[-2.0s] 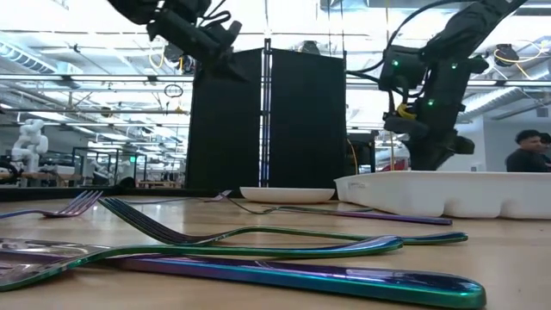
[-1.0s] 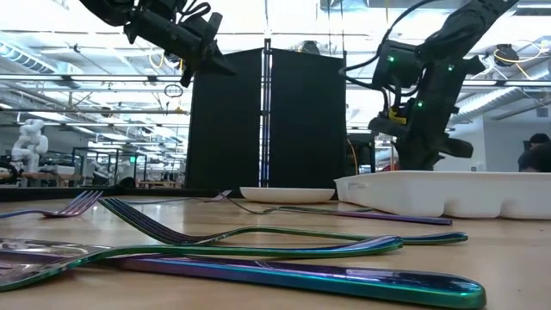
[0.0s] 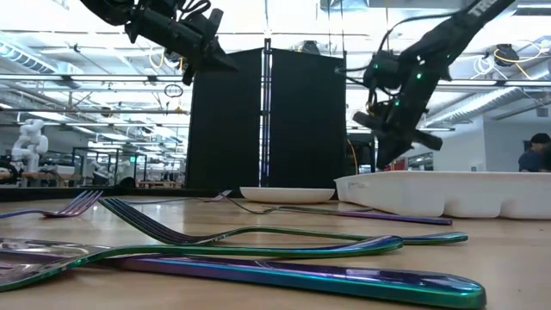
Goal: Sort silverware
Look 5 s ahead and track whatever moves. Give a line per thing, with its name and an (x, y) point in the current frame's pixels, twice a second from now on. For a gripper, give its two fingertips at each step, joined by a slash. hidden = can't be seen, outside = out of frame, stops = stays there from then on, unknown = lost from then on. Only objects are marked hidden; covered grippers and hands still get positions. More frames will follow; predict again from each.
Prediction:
robot's left gripper: (238, 58)/(238, 58) (238, 58)/(238, 58) (238, 58)/(238, 58) (238, 59)/(238, 59) (236, 71)/(236, 71) (223, 58)/(223, 58) (202, 42)/(202, 42) outside (77, 59)/(77, 59) (114, 15)/(114, 15) (129, 23)/(129, 23)
robot's right gripper: (377, 169)/(377, 169) (378, 178)/(378, 178) (373, 159)/(373, 159) (377, 185)/(377, 185) (380, 165)/(380, 165) (352, 69)/(352, 69) (392, 64)/(392, 64) (404, 32)/(404, 32) (446, 155)/(446, 155) (483, 235)/(483, 235) (433, 233)/(433, 233)

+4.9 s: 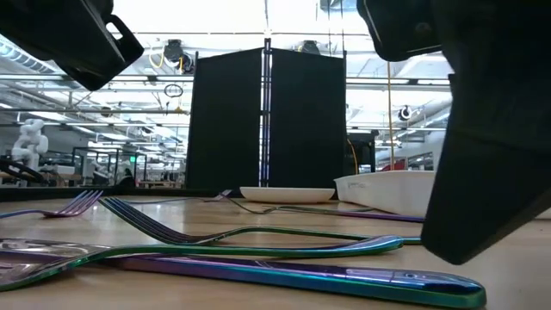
iridescent table knife: (237, 270) (237, 270) (237, 270) (254, 267) (265, 264) (248, 262) (244, 261) (234, 257) (225, 254) (223, 253) (224, 246)
iridescent fork: (172, 252) (172, 252) (172, 252) (187, 245) (194, 239) (189, 239) (189, 239) (189, 239) (189, 239) (189, 239) (207, 236)
iridescent fork: (274, 231) (274, 231) (274, 231) (289, 230) (301, 229) (301, 229) (301, 229) (301, 229) (301, 229) (301, 229) (315, 228)
robot's left gripper: (123, 19)/(123, 19) (131, 25)/(131, 25) (131, 25)/(131, 25) (132, 25)/(132, 25) (181, 41)/(169, 26) (274, 104)/(224, 88) (306, 159)/(270, 162) (290, 171)/(250, 177) (288, 170)/(247, 176) (288, 170)/(247, 176) (277, 185)/(237, 195)
robot's right gripper: (438, 233)/(438, 233) (437, 236)/(437, 236) (444, 236)/(444, 236) (466, 308)/(466, 308) outside outside outside (394, 281)/(394, 281) (362, 210)/(362, 210) (351, 225)/(351, 225) (411, 293)/(411, 293)

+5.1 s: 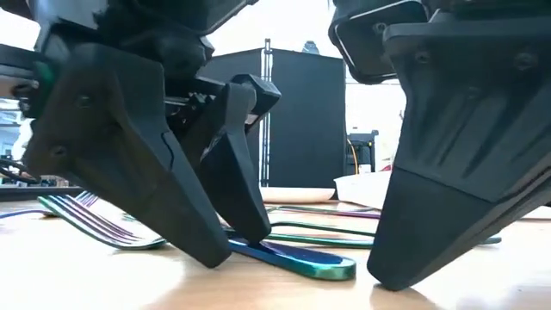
iridescent table knife: (226, 243) (219, 232) (217, 228) (214, 228) (209, 227) (201, 226) (186, 226) stops
iridescent fork: (215, 235) (237, 229) (246, 226) (248, 225) (250, 223) (251, 222) (248, 223) (284, 226) (340, 231) stops
iridescent fork: (322, 227) (327, 227) (329, 226) (318, 224) (300, 219) (286, 215) stops
robot's left gripper: (270, 196)/(233, 208) (270, 170)/(249, 173) (184, 111)/(167, 103) (151, 174)/(139, 172) (135, 202)/(119, 201) (113, 207)/(91, 206) (63, 212)/(25, 211) (63, 212)/(25, 211) (64, 211)/(25, 211) (55, 209)/(11, 208) (85, 198)/(52, 198)
robot's right gripper: outside outside (437, 225)/(437, 225) (272, 185)/(272, 185) (309, 225)/(309, 225) (376, 235)/(376, 235) (306, 181)/(306, 181) (345, 224)/(345, 224) (492, 233)/(492, 233) (344, 187)/(344, 187) (333, 205)/(333, 205)

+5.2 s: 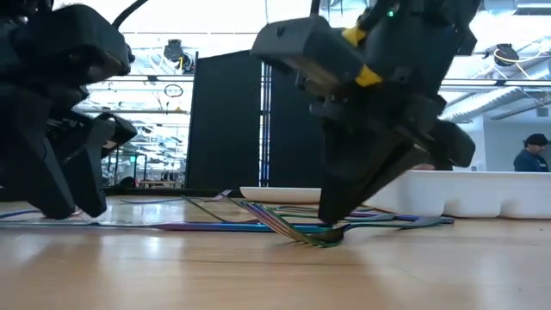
iridescent fork: (341, 231) (341, 231) (346, 231) (351, 232) (351, 232) (358, 233) stops
robot's left gripper: (94, 187)/(62, 184) (131, 159)/(99, 154) (181, 175)/(145, 173) (147, 206)/(102, 218) (120, 222)/(60, 232) (124, 220)/(64, 231) (124, 219)/(65, 231) (122, 221)/(63, 232) (114, 225)/(54, 238) (95, 231)/(50, 240) (104, 227)/(72, 234)
robot's right gripper: (332, 215)/(332, 215) (342, 231)/(342, 231) (357, 252)/(357, 252) (363, 255)/(363, 255) (361, 248)/(361, 248) (321, 202)/(321, 202) (315, 199)/(315, 199) (327, 236)/(327, 236) (355, 249)/(355, 249) (363, 254)/(363, 254) (363, 253)/(363, 253)

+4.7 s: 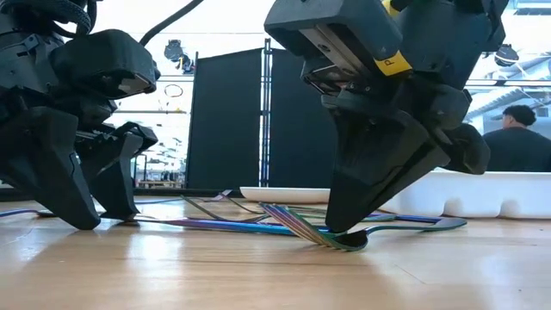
iridescent table knife: (191, 224) (191, 224) (191, 224) (192, 222) (194, 221) (196, 218) (205, 208) (217, 201) (245, 195) (307, 170) (369, 146)
iridescent fork: (360, 233) (360, 233) (360, 233) (362, 234) (364, 234) (365, 234) (365, 234) (372, 236) (435, 241) stops
robot's left gripper: (94, 231)/(50, 240) (115, 225)/(94, 230) (119, 217)/(102, 221) (120, 205)/(101, 208) (94, 186)/(69, 184) (94, 175)/(70, 172) (102, 159)/(79, 154) (113, 144)/(90, 137) (129, 130)/(108, 122) (142, 66)/(133, 60) outside
robot's right gripper: (364, 254)/(364, 254) (362, 253)/(362, 253) (352, 245)/(352, 245) (300, 168)/(300, 168) (180, 89)/(202, 115) (160, 122)/(191, 154) (202, 161)/(230, 178) (193, 210)/(223, 219) (190, 205)/(191, 206) (257, 137)/(257, 137) (418, 61)/(418, 61)

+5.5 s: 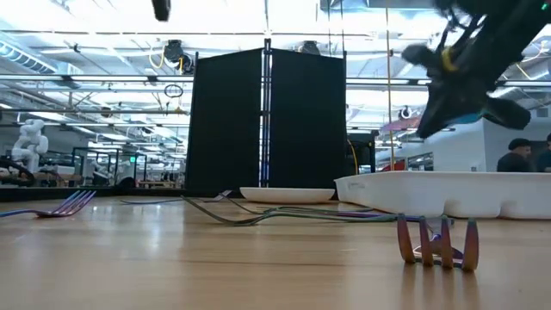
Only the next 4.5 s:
iridescent table knife: (430, 121) (428, 147) (427, 163) hidden hidden hidden hidden hidden hidden hidden
robot's left gripper: outside outside outside outside (229, 3)/outside (243, 23)/(242, 12) (252, 56)/(250, 46) (262, 152)/(260, 149) (270, 189)/(268, 188) (241, 213)/(236, 213)
robot's right gripper: (420, 135)/(420, 135) (409, 165)/(409, 165) (420, 187)/(420, 187) (419, 185)/(435, 190) (405, 131)/(419, 140) outside (449, 105)/(469, 120) (363, 130)/(374, 140) (366, 134)/(377, 143) (348, 133)/(357, 141)

